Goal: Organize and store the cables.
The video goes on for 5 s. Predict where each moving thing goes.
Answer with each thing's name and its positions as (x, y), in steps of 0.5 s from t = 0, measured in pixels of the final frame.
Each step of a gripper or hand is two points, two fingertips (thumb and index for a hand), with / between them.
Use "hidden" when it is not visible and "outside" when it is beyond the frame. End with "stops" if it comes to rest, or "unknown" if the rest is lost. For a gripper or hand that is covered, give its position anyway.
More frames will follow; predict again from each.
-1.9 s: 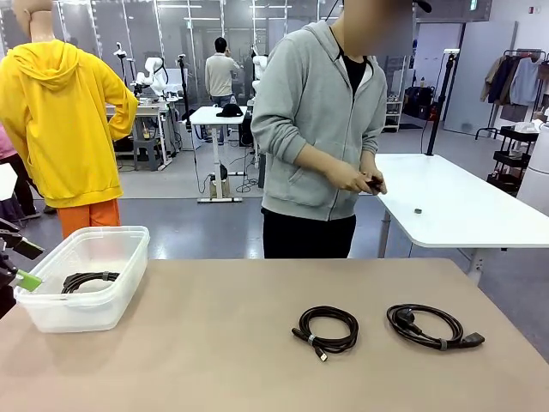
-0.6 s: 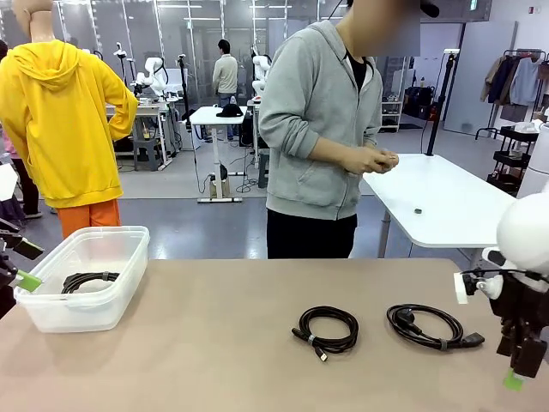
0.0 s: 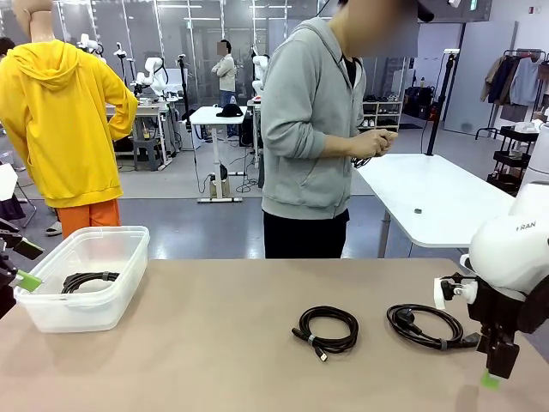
coiled black power cord: (431, 327) (431, 327) (431, 327) (431, 327) (431, 326) (435, 322) (437, 300) (437, 296) (424, 298) (374, 305) (315, 314)
coiled thin black cable: (365, 153) (359, 162) (353, 171) (352, 173) (368, 175) (375, 180) (366, 180) (346, 179) (322, 182) (310, 177) (301, 170)
small gray cable tie: (418, 211) (418, 211) (418, 211) (416, 212) (405, 197) (390, 179) (372, 170) (353, 172) (332, 175) (317, 170) (305, 162)
hand on the left: (390, 135)/(394, 138) (400, 165)/(403, 167) (409, 195)/(413, 195) (412, 211)/(419, 215) (402, 195)/(406, 198) (387, 175)/(390, 179) (369, 166)/(372, 172) (351, 169)/(354, 177) (332, 171)/(332, 179) (317, 166)/(318, 172) (302, 159)/(305, 164)
hand on the right: (387, 132)/(397, 135) outside outside outside (386, 160)/(382, 167) (391, 163)/(389, 170) (384, 164)/(386, 170) (365, 166)/(366, 174) (343, 174)/(339, 183) (326, 169)/(322, 177) (310, 159)/(307, 167)
robot's right gripper: (487, 356)/(491, 388) (472, 341)/(477, 375) (452, 328)/(461, 362) (443, 334)/(450, 365) (440, 338)/(444, 358) (441, 341)/(442, 347) (440, 315)/(441, 321) (441, 304)/(442, 311) (436, 309)/(437, 315) (344, 295)/(346, 302) (270, 304)/(271, 311)

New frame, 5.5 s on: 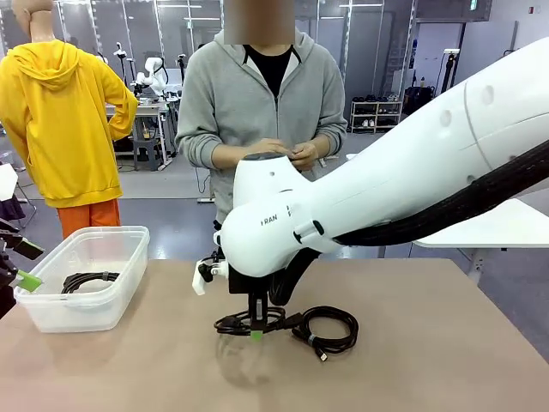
coiled black power cord: (256, 322) (255, 330) (254, 338) stops
coiled thin black cable: (293, 163) (295, 165) (297, 167) (296, 167) (291, 169) (290, 170) (292, 169) (294, 167) (291, 173) (284, 185) (288, 197)
small gray cable tie: (292, 154) (297, 153) (302, 152) (302, 150) (296, 151) (293, 151) (296, 152) (298, 150) (289, 162) (272, 184) (271, 201)
hand on the left: (287, 152)/(293, 155) (293, 151)/(298, 151) (299, 151)/(304, 147) (298, 150)/(303, 145) (293, 149)/(297, 144) (290, 151)/(293, 147) (292, 152)/(295, 150) (294, 150)/(296, 155) (286, 161)/(287, 169) (271, 181)/(271, 191) (271, 195)/(269, 207)
hand on the right: (295, 150)/(293, 157) (300, 148)/(299, 156) (306, 146)/(305, 154) (305, 144)/(304, 152) (299, 145)/(297, 155) (295, 146)/(295, 155) (297, 146)/(298, 155) (299, 143)/(302, 151) (298, 154)/(303, 162) (297, 174)/(303, 182) (301, 193)/(309, 200)
robot's left gripper: (36, 287)/(40, 257) (36, 287)/(40, 257) (38, 289)/(42, 258) (73, 283)/(79, 253) (123, 286)/(126, 261) (187, 304)/(187, 276) (219, 310)/(216, 284) (225, 322)/(221, 297) (226, 323)/(222, 298) (226, 323)/(222, 297) (250, 337)/(246, 308)
robot's right gripper: (256, 332)/(256, 338) (254, 352)/(252, 361) (253, 336)/(246, 369) (274, 298)/(263, 330) (355, 250)/(347, 279) (469, 265)/(479, 294) outside outside outside stops

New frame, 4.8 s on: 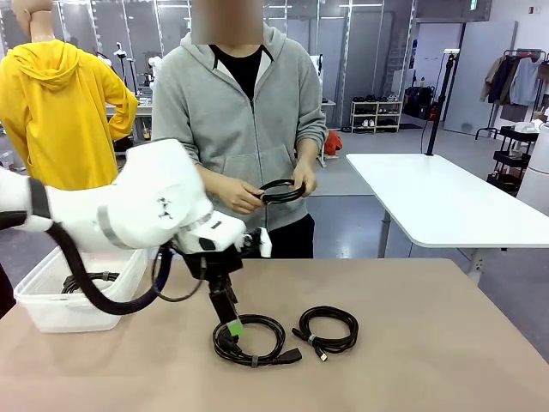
coiled black power cord: (254, 342) (254, 342) (254, 342) (254, 342) (254, 342) (254, 342) (254, 340) (255, 323) (255, 306) (255, 303) (230, 278)
coiled thin black cable: (280, 191) (299, 205) (319, 209) (336, 226) (347, 246) (406, 296) (417, 330) stops
small gray cable tie: (262, 197) (283, 206) (302, 209) (317, 218) (331, 229) (394, 278) (402, 311) stops
hand on the left: (262, 192)/(262, 203) (284, 200)/(280, 211) (304, 203)/(299, 214) (322, 212)/(312, 221) (335, 220)/(326, 231) (284, 245)/(280, 252) (252, 228)/(245, 236) (240, 232)/(234, 240) outside outside (243, 251)/(236, 258)
hand on the right: (296, 186)/(303, 194) (310, 203)/(319, 209) (327, 208)/(338, 216) (348, 217)/(354, 228) (358, 236)/(364, 245) (419, 281)/(431, 287) (444, 326)/(459, 332) (384, 242)/(393, 251) (343, 221)/(346, 229) (337, 225)/(339, 233) (345, 238)/(346, 245)
robot's left gripper: (238, 329)/(234, 302) (253, 343)/(253, 312) (253, 358)/(258, 327) (257, 368)/(262, 338) (258, 369)/(261, 339) (255, 366)/(255, 361) (257, 365)/(258, 356) (257, 343)/(257, 337) (256, 314)/(256, 308) (255, 315)/(256, 309) (232, 291)/(234, 285)

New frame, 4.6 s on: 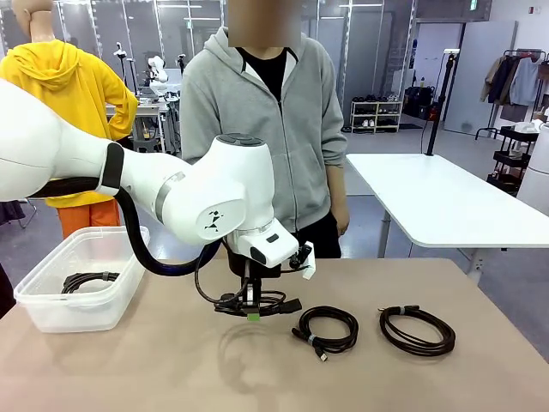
coiled black power cord: (255, 303) (224, 271) (136, 247) (81, 233) (75, 235) (75, 245) (80, 257) (91, 274) stops
hand on the left: outside (243, 251)/(236, 258) (251, 251)/(245, 258) (244, 251)/(239, 258) (215, 252)/(209, 259) (186, 252)/(179, 259) (196, 253)/(190, 260) (204, 253)/(198, 260) (209, 253)/(203, 260) (215, 253)/(209, 260) (218, 253)/(212, 260)
hand on the right: (337, 227)/(339, 235) (347, 240)/(347, 248) (351, 247)/(354, 255) (341, 252)/(345, 259) (309, 252)/(314, 259) (284, 252)/(289, 258) (286, 252)/(291, 259) (297, 252)/(302, 259) (302, 252)/(307, 259) (307, 252)/(311, 259) (310, 252)/(314, 259)
robot's left gripper: (255, 316)/(256, 310) (215, 280)/(218, 274) (124, 241)/(128, 235) (69, 246)/(73, 239) (70, 247)/(74, 240) (72, 257)/(75, 251) (75, 270)/(78, 264) (80, 290)/(92, 267) (76, 284)/(92, 256) stops

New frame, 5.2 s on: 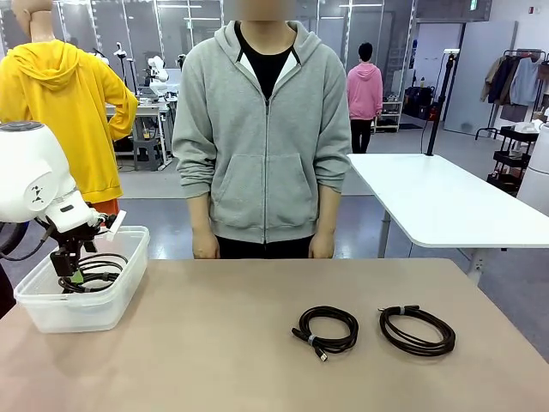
robot's left gripper: (77, 282)/(92, 254) (77, 282)/(92, 254) (79, 276)/(92, 248) (55, 275)/(62, 246) (50, 279)/(49, 250) (57, 279)/(55, 252) (64, 287)/(53, 263) (73, 291)/(56, 270) (171, 297)/(142, 281) (261, 292)/(225, 275) (266, 291)/(229, 274)

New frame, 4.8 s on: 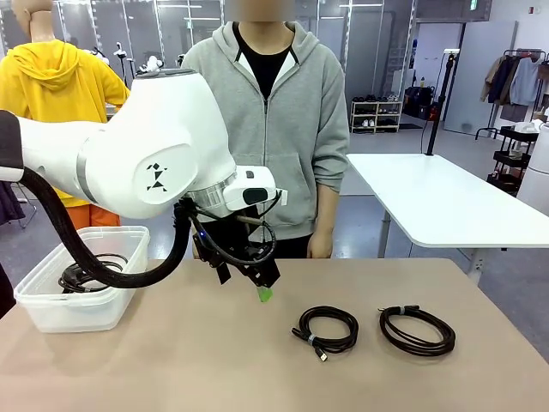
coiled black USB cable: (327, 331) (327, 331) (327, 331) (327, 331) (327, 331) (327, 331) (327, 331) (327, 331) (327, 331) (330, 328) (320, 297)
robot's left gripper: (266, 293)/(229, 277) (268, 293)/(230, 276) (323, 292)/(278, 284) (341, 298)/(299, 287) (340, 302)/(297, 298) (342, 326)/(302, 334) (333, 322)/(297, 332) (327, 333)/(294, 343) (316, 340)/(304, 343) (314, 339)/(308, 341) (299, 281)/(293, 283)

